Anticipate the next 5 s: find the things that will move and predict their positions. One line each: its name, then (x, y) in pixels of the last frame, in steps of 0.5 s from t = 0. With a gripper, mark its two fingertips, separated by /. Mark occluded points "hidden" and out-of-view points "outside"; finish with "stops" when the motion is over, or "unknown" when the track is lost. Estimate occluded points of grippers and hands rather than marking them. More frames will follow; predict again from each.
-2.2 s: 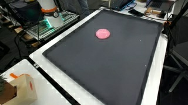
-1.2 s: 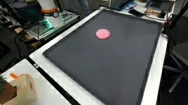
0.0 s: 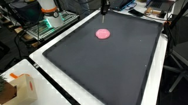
thin wooden stick: (103, 18) (102, 24) (101, 27) (101, 30) (101, 31) (101, 31) (101, 31) (101, 32) (102, 30) (101, 22) (99, 13)
gripper: (104, 15)/(103, 14) (101, 21)/(101, 20) (101, 26)/(100, 24) (100, 29)/(100, 28) (101, 30)/(100, 29) (101, 31)/(101, 29) (101, 31)/(101, 29) (101, 31)/(101, 30) (101, 28)/(101, 27) (100, 21)/(100, 20) (98, 8)/(98, 7)

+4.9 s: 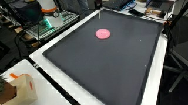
thin wooden stick: (99, 14) (99, 4) (99, 3) (98, 5) (96, 8) (95, 14) (95, 21) (96, 26) (98, 29) (100, 31) (101, 34)
gripper: (98, 9)/(98, 8) outside outside outside (95, 3)/(95, 1) (93, 14)/(93, 12) (92, 21)/(92, 19) (93, 26)/(93, 25) (94, 29)/(94, 27) (97, 32)/(97, 30) (100, 35)/(100, 33)

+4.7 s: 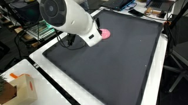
thin wooden stick: (100, 33) (101, 35) (101, 36) (107, 32) (110, 25) (114, 21) (114, 20) (112, 21) (112, 20) (111, 19) (110, 19)
gripper: (98, 33)/(98, 32) (102, 35)/(102, 33) (105, 35)/(105, 33) (107, 31)/(107, 29) (111, 24)/(111, 22) (115, 18)/(115, 17) (115, 18)/(114, 17) (113, 18)/(113, 17) (114, 16)/(114, 16) (114, 16)/(114, 16) (112, 16)/(112, 16)

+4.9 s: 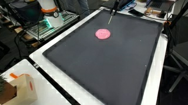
thin wooden stick: (110, 19) (109, 20) (107, 21) (107, 21) (107, 22) (108, 23) (111, 22) (113, 19) (114, 10) (112, 4) (110, 2)
gripper: (112, 15)/(112, 15) (110, 16)/(111, 17) (108, 17)/(109, 18) (109, 18)/(109, 18) (109, 19)/(109, 19) (110, 20)/(110, 20) (112, 20)/(112, 20) (116, 16)/(117, 16) (116, 7)/(116, 6) outside outside

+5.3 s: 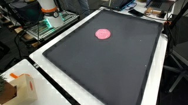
thin wooden stick: (110, 2) (109, 3) (107, 8) (104, 16) (102, 22) (102, 25) (102, 27) (101, 28) (101, 28) (102, 27) (103, 23)
gripper: outside outside (108, 5)/(108, 5) (104, 13)/(104, 13) (103, 19)/(103, 18) (102, 22)/(102, 22) (102, 25)/(102, 24) (101, 26)/(101, 25) (102, 26)/(101, 25) (102, 25)/(102, 24) (103, 20)/(103, 20)

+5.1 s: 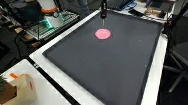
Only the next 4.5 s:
thin wooden stick: (103, 22) (103, 14) (104, 7) (105, 2) (105, 3) (104, 10) (101, 20) (99, 25) (99, 28) (100, 30)
gripper: (103, 19)/(103, 18) (103, 10)/(103, 9) outside outside outside (103, 5)/(103, 4) (100, 18)/(100, 16) (97, 25)/(97, 23) (96, 28)/(96, 27) (98, 31)/(98, 29)

